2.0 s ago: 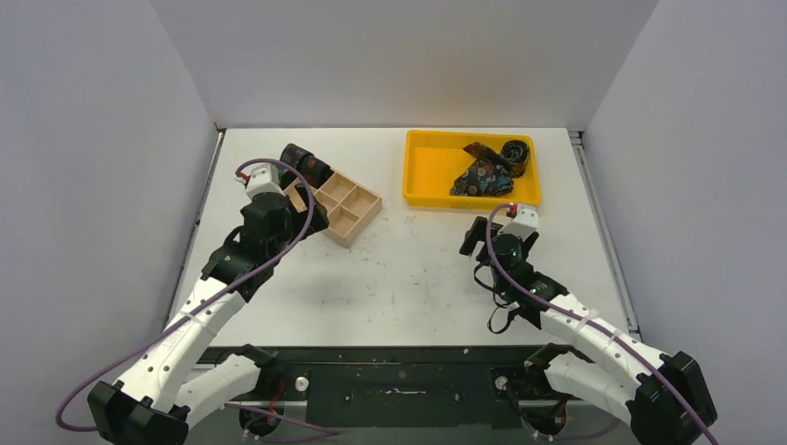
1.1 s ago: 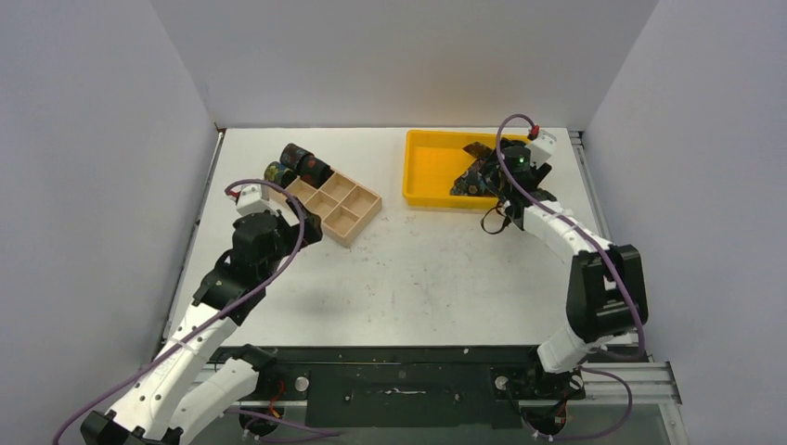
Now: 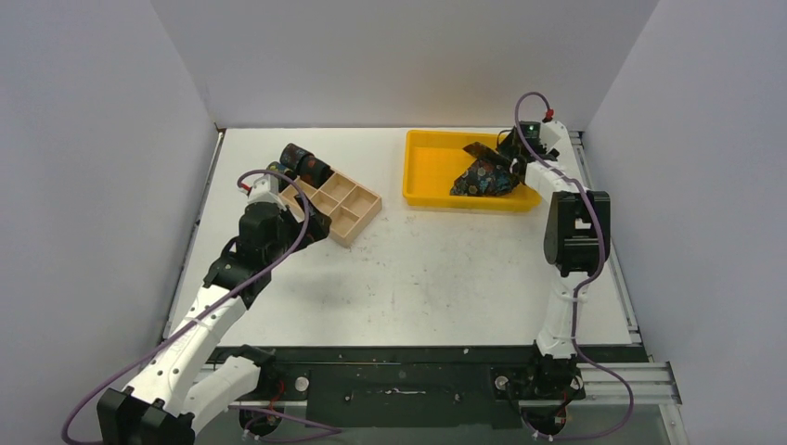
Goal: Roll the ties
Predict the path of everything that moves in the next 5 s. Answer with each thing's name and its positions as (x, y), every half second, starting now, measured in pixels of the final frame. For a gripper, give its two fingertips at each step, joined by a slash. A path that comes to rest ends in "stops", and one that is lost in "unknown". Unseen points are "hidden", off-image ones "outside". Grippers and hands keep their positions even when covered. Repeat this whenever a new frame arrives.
brown floral tie: (502, 155) (499, 157) (495, 148) (467, 141) (442, 276) (443, 284) (443, 284) (443, 285) (443, 286) (440, 287) (431, 290)
left gripper: (304, 197)/(330, 232) (304, 197)/(330, 230) (300, 196)/(327, 227) (300, 199)/(325, 218) (326, 213)/(353, 232) (351, 241)/(367, 270) (383, 253)/(389, 294) (404, 255)/(406, 291) (424, 256)/(423, 288) (433, 258)/(429, 286) (411, 261)/(408, 291)
right gripper: (500, 149)/(513, 160) (505, 154)/(516, 166) (501, 144)/(513, 155) (480, 144)/(485, 156) (453, 264)/(463, 274) (458, 264)/(486, 284) (476, 263)/(498, 289) (470, 268)/(486, 291) (463, 274)/(473, 293) (451, 284)/(460, 300) (450, 287)/(457, 304)

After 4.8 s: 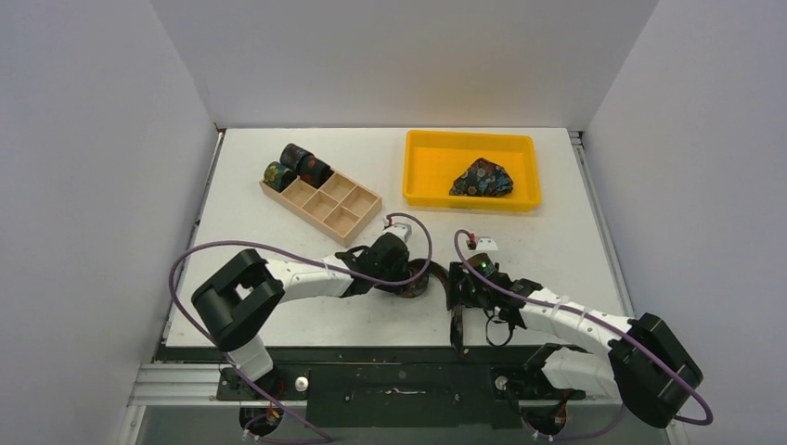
brown floral tie: (432, 290) (431, 290) (436, 289) (446, 279) (454, 271) (454, 269) (429, 273) (376, 290) (374, 275) (377, 271) (375, 282)
left gripper: (418, 264)/(413, 290) (398, 254)/(397, 292) (375, 256)/(401, 311) (360, 253)/(410, 307) (384, 246)/(421, 290) (404, 243)/(421, 272) (404, 242)/(410, 257) (391, 252)/(389, 262) (391, 232)/(388, 241) (389, 229)/(385, 238) (392, 246)/(387, 253)
right gripper: (450, 289)/(456, 306) (450, 283)/(457, 299) (453, 278)/(461, 292) (451, 261)/(459, 274) (448, 250)/(455, 262) (445, 251)/(454, 262) (435, 247)/(449, 261) (418, 236)/(443, 263) (391, 270)/(414, 294) (396, 246)/(407, 277) (424, 210)/(429, 238)

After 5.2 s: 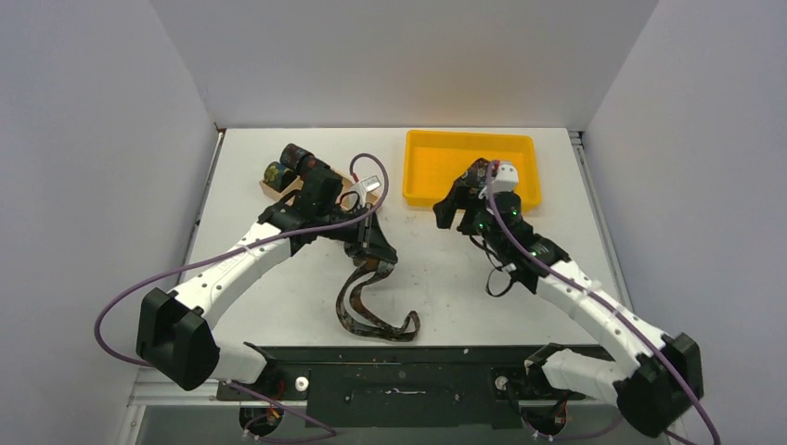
brown floral tie: (370, 290) (390, 276) (399, 280) (403, 287) (401, 294) (402, 289) (409, 281) (416, 270) (418, 253) (472, 238) (509, 268)
left gripper: (396, 256)/(391, 262) (413, 237)/(412, 246) (420, 253)/(419, 261) (425, 269)/(423, 276) (424, 281)/(422, 287) (419, 272)/(418, 279) (431, 260)/(430, 267) (426, 244)/(434, 276) (406, 213)/(431, 294) (392, 248)/(413, 289) (398, 302)/(425, 324)
right gripper: (435, 209)/(444, 227) (435, 229)/(461, 259) (426, 227)/(459, 254) (411, 230)/(447, 253) (400, 235)/(433, 255) (422, 225)/(451, 247) (418, 222)/(439, 242) (414, 211)/(429, 223) (418, 196)/(428, 205) (484, 165)/(488, 178) (527, 196)/(527, 210)

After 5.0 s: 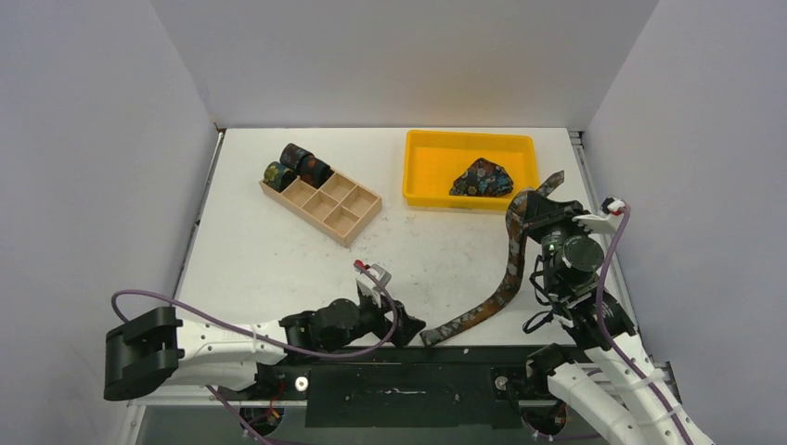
brown floral tie: (509, 268) (510, 272) (511, 277) (506, 279) (486, 273) (463, 293) (461, 298) (464, 296) (466, 285) (462, 269) (462, 271)
left gripper: (398, 302)/(425, 325) (408, 306)/(427, 328) (423, 322)/(431, 336) (406, 316)/(405, 325) (372, 283)/(371, 292) (354, 299)/(352, 307) (343, 298)/(342, 308) (337, 296)/(336, 305) (331, 293)/(329, 303) (327, 288)/(325, 299) (320, 277)/(324, 295)
right gripper: (528, 197)/(528, 210) (527, 207)/(527, 221) (526, 216)/(526, 230) (527, 224)/(527, 237) (551, 232)/(547, 245) (527, 260)/(522, 273) (507, 268)/(515, 287) (509, 264)/(519, 283) (522, 260)/(529, 274) (515, 253)/(525, 268) (498, 241)/(509, 263)

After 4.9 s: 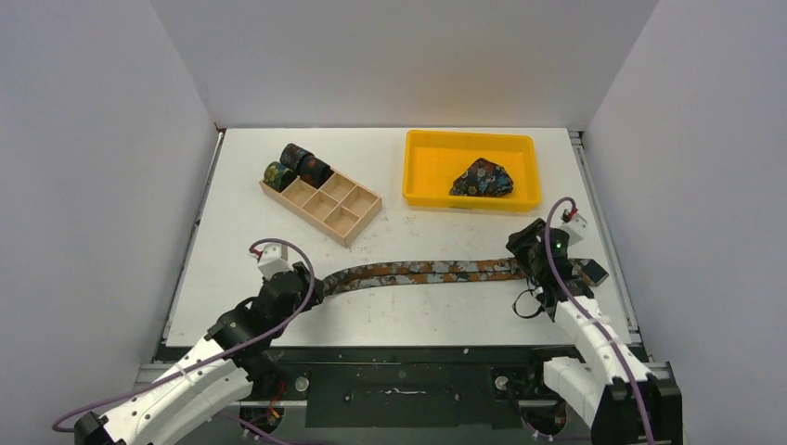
left gripper: (322, 282)/(322, 296) (313, 265)/(328, 292) (308, 258)/(333, 291) (307, 259)/(334, 291) (310, 260)/(336, 292) (310, 261)/(337, 293) (309, 262)/(336, 294) (309, 262)/(336, 294) (311, 264)/(336, 296) (308, 265)/(333, 296) (315, 278)/(322, 296)
right gripper: (508, 241)/(519, 263) (469, 242)/(479, 262) (429, 251)/(439, 271) (407, 258)/(415, 278) (406, 260)/(415, 281) (406, 264)/(414, 284) (404, 264)/(414, 285) (411, 264)/(419, 285) (413, 270)/(422, 292) (409, 265)/(416, 291) (440, 261)/(446, 285)

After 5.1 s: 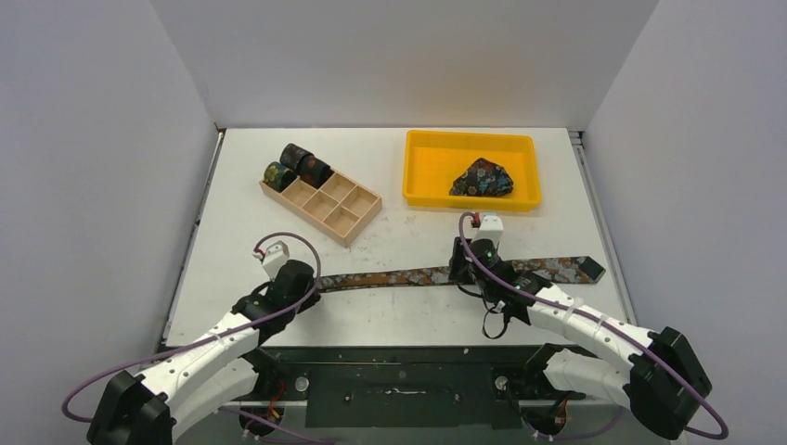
brown floral tie: (462, 274) (458, 274) (457, 274) (459, 274) (461, 267) (461, 267) (461, 267) (464, 267) (474, 268) stops
left gripper: (318, 283)/(318, 296) (306, 280)/(305, 291) (304, 280)/(303, 291) (316, 279)/(313, 289) (323, 282)/(319, 290) (327, 282)/(324, 290) (329, 282)/(325, 290) (331, 282)/(326, 290) (330, 279)/(327, 289) (338, 275)/(334, 284) (345, 270)/(342, 279)
right gripper: (453, 261)/(457, 283) (468, 261)/(475, 283) (516, 255)/(526, 275) (532, 256)/(542, 273) (537, 244)/(546, 260) (530, 237)/(540, 255) (534, 242)/(543, 258) (540, 240)/(548, 256) (558, 245)/(564, 261) stops

